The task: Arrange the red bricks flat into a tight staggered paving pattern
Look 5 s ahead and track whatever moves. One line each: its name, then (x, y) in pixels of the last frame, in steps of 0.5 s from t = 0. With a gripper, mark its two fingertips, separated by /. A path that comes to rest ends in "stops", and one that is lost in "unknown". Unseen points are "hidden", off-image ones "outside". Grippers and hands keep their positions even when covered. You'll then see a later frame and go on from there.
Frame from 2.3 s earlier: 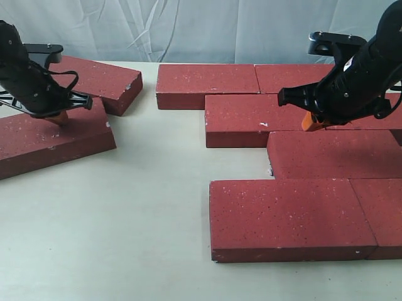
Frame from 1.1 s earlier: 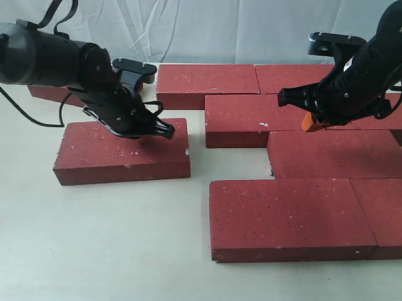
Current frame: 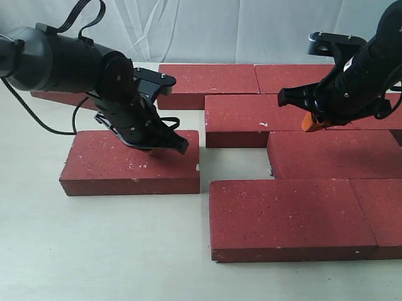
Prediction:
red brick with white chips: (132, 162) (138, 167) (141, 162) (141, 162) (141, 162) (141, 162) (146, 163) (164, 164) (184, 163) (207, 163) (211, 163)
robot's left gripper: (155, 159)/(156, 159) (166, 158)/(166, 158) (182, 155)/(182, 155) (180, 134)/(180, 134) (99, 112)/(100, 112) (64, 159)/(64, 159) (83, 173)/(83, 173) (97, 173)/(97, 173) (118, 173)/(118, 173) (144, 172)/(144, 172) (146, 171)/(146, 171)
robot's right gripper: (308, 127)/(308, 127) (308, 129)/(308, 129) (307, 128)/(307, 128) (307, 127)/(307, 127) (265, 139)/(265, 139) (240, 151)/(240, 151) stops

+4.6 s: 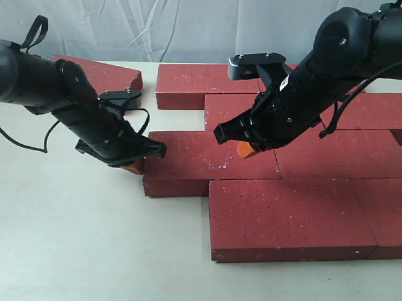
red brick: (85, 84) (85, 84) (85, 84) (85, 84) (85, 84) (84, 87) (83, 91) (80, 103) (82, 117) stops
robot's left gripper: (147, 171)/(147, 171) (141, 173)/(141, 173) (100, 155)/(100, 155) (82, 86)/(82, 86) (79, 56)/(79, 56) (81, 71)/(81, 71) (79, 88)/(79, 88) (74, 99)/(74, 99) (77, 110)/(77, 110) (42, 86)/(42, 86) outside

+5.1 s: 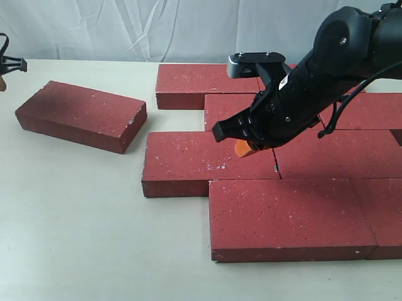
red brick: (82, 117) (92, 115) (98, 116) (104, 117) (109, 117) (113, 117) (123, 118) (143, 119) (146, 120) stops
robot's left gripper: (2, 85)/(2, 85) (31, 122)/(31, 122) (38, 131)/(38, 131) (42, 140)/(42, 140) (48, 140)/(49, 140) (36, 123)/(36, 123) (67, 123)/(67, 123) (86, 125)/(86, 125) (89, 128)/(90, 127) (84, 129)/(85, 129) (86, 126)/(86, 126)

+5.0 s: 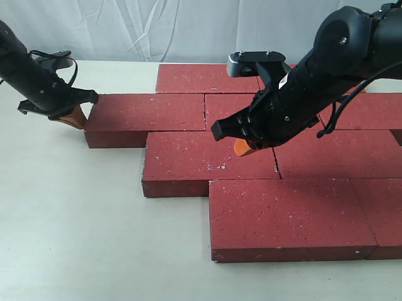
robot's left gripper: (86, 126)/(86, 126) (68, 98)/(68, 98) (38, 92)/(39, 92) (2, 67)/(3, 67) (16, 57)/(16, 57) outside outside outside stops
robot's right gripper: (237, 150)/(237, 150) (237, 150)/(237, 150) (238, 154)/(238, 154) (265, 143)/(265, 143) (358, 100)/(358, 100) (387, 87)/(387, 87) outside outside stops

